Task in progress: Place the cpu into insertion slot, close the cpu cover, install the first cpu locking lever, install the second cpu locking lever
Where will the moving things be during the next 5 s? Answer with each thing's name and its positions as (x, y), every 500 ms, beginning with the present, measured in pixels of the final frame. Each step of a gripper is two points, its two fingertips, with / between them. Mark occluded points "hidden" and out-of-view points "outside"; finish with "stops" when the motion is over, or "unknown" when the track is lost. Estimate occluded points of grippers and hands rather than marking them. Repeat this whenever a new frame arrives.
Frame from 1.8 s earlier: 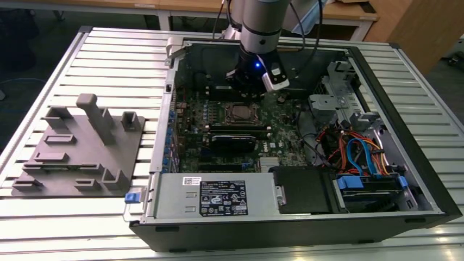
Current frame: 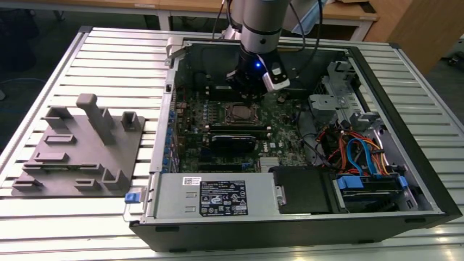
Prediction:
gripper: (247, 107)/(247, 107) (247, 107)/(247, 107) (247, 106)/(247, 106) (247, 105)/(246, 105) (244, 105)/(244, 105) (241, 105)/(241, 105) (240, 104)/(240, 104) (240, 102)/(239, 102) stops

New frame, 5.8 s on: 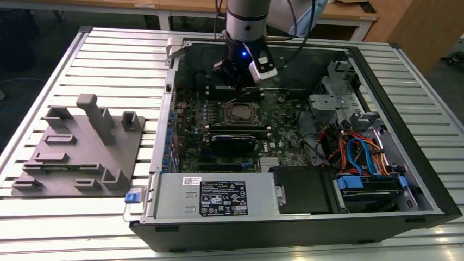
gripper: (237, 99)/(236, 99) (238, 98)/(238, 98) (240, 98)/(240, 98) (242, 97)/(242, 97) (243, 97)/(243, 97) (244, 97)/(244, 97) stops

